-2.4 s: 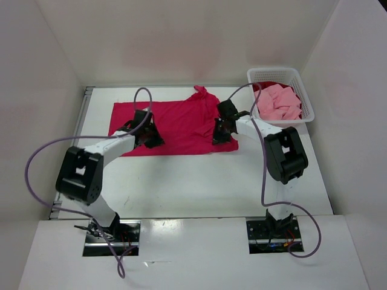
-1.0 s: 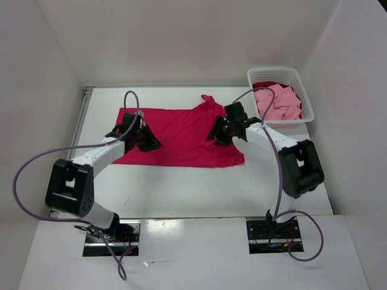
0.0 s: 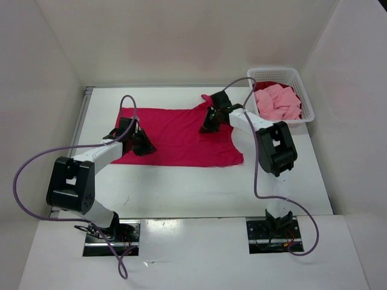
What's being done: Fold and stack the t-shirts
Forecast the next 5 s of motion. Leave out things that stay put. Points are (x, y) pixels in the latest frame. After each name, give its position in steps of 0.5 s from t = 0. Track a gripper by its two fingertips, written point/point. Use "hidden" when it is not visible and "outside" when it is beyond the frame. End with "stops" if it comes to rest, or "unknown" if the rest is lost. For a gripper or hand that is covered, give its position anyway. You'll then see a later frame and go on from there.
crimson t-shirt: (178, 136) (177, 136) (177, 135) (180, 140) (183, 144) (183, 144) (181, 142) (180, 141) (180, 148) (181, 156) (181, 156)
left gripper: (155, 152)/(157, 150) (146, 150)/(149, 148) (136, 152)/(139, 150) (130, 163)/(132, 161) (136, 155)/(139, 152) (150, 149)/(152, 147) (148, 149)/(151, 146) (149, 155)/(151, 153) (147, 173)/(150, 170) (142, 166)/(145, 163) (130, 139)/(134, 136)
right gripper: (199, 131)/(202, 133) (208, 137)/(211, 139) (223, 148)/(226, 151) (237, 156)/(240, 159) (233, 148)/(236, 150) (212, 143)/(215, 145) (203, 139)/(206, 141) (208, 152)/(211, 154) (218, 170)/(221, 172) (222, 171)/(226, 173) (213, 141)/(216, 143)

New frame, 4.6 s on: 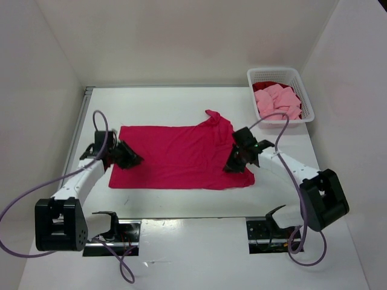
crimson t-shirt: (181, 156) (181, 156) (181, 156) (181, 156) (181, 156) (181, 156) (181, 156) (181, 156) (180, 155) (179, 161) (180, 166)
left gripper: (141, 163)/(144, 159) (128, 136)/(132, 132) (123, 127)/(128, 124) (123, 126)/(127, 123) (124, 126)/(128, 122) (124, 126)/(128, 122) (124, 126)/(128, 122) (125, 125)/(127, 120) (121, 122)/(124, 117) (116, 128)/(118, 125) (114, 139)/(117, 136)
right gripper: (223, 170)/(226, 172) (212, 137)/(215, 139) (206, 122)/(211, 124) (203, 108)/(211, 110) (203, 111)/(210, 112) (202, 112)/(209, 113) (203, 109)/(209, 111) (206, 102)/(209, 103) (228, 110)/(231, 113) (237, 138)/(240, 141) (237, 162)/(241, 165)

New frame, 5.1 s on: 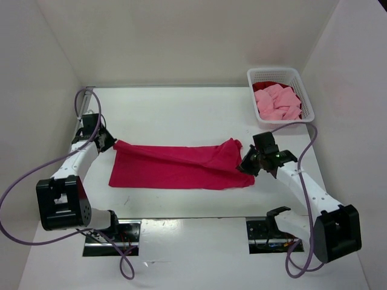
crimson t-shirt: (180, 167) (181, 167) (181, 167) (181, 167) (182, 165) (182, 164) (181, 165) (178, 166) (177, 166) (173, 158) (164, 142)
left gripper: (114, 143)/(117, 140) (116, 143)/(119, 140) (131, 151)/(134, 148) (125, 155)/(130, 150) (114, 153)/(117, 147) (117, 148)/(121, 142) (124, 151)/(129, 145) (119, 158)/(123, 151) (129, 153)/(135, 147) (145, 155)/(150, 149) (154, 153)/(159, 149)
right gripper: (236, 168)/(240, 171) (232, 169)/(236, 171) (224, 156)/(228, 158) (232, 145)/(235, 148) (243, 149)/(246, 154) (233, 149)/(241, 156) (212, 163)/(216, 165) (202, 170)/(207, 172) (209, 159)/(215, 162) (205, 139)/(210, 143) (183, 104)/(191, 109)

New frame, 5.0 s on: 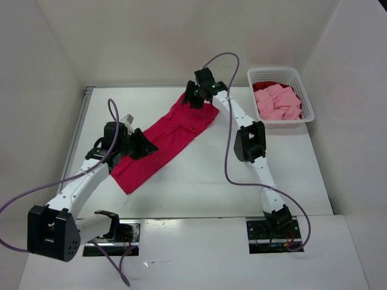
crimson t-shirt: (164, 142) (164, 142) (164, 142) (160, 135) (158, 135) (174, 139) (190, 144) stops
left gripper: (154, 153)/(159, 149) (153, 155)/(155, 152) (152, 156)/(155, 153) (151, 155)/(154, 153) (142, 152)/(146, 149) (149, 161)/(154, 158) (157, 169)/(163, 166) (162, 195)/(172, 190) (170, 198)/(176, 195) (171, 192)/(173, 190) (166, 176)/(168, 174)
right gripper: (182, 103)/(190, 108) (203, 126)/(206, 128) (204, 125)/(206, 127) (196, 111)/(202, 115) (165, 162)/(174, 165) (186, 162)/(195, 166) (207, 162)/(217, 167) (218, 184)/(225, 189) (217, 192)/(221, 195) (214, 189)/(216, 191) (212, 166)/(215, 169)

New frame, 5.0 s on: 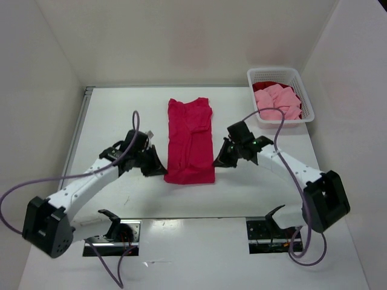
crimson t-shirt: (190, 142) (189, 135) (190, 133) (190, 133) (190, 133) (190, 133) (190, 133) (190, 133) (190, 133) (193, 154) (197, 152)
left gripper: (165, 175)/(168, 172) (163, 141)/(165, 139) (168, 132)/(170, 129) (177, 142)/(183, 139) (176, 168)/(181, 165) (170, 171)/(179, 167) (164, 170)/(178, 162) (166, 168)/(173, 164) (167, 167)/(170, 165) (162, 176)/(164, 174) (171, 149)/(174, 147)
right gripper: (212, 164)/(215, 167) (211, 141)/(213, 142) (211, 133)/(213, 135) (203, 130)/(206, 132) (189, 138)/(192, 140) (191, 138)/(194, 140) (200, 147)/(204, 149) (207, 163)/(214, 167) (209, 163)/(212, 165) (207, 187)/(210, 189) (218, 154)/(220, 156)

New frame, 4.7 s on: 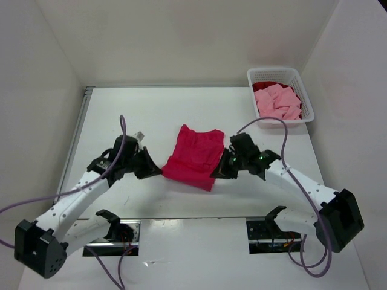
crimson t-shirt: (195, 158) (199, 148) (201, 143) (201, 141) (200, 142) (200, 144) (200, 143) (200, 143) (200, 143) (182, 120) (135, 103)
left gripper: (161, 174)/(163, 172) (180, 127)/(183, 125) (171, 117)/(176, 114) (184, 140)/(190, 137) (176, 158)/(182, 156) (187, 127)/(193, 124) (176, 124)/(183, 121) (164, 129)/(178, 122) (175, 138)/(184, 134) (162, 117)/(169, 114) (126, 121)/(129, 110)
right gripper: (210, 176)/(213, 178) (225, 135)/(227, 137) (224, 124)/(229, 127) (213, 150)/(217, 151) (216, 159)/(219, 161) (213, 133)/(216, 135) (212, 132)/(215, 134) (212, 119)/(219, 123) (220, 125)/(228, 131) (223, 135)/(231, 141) (223, 141)/(231, 147)

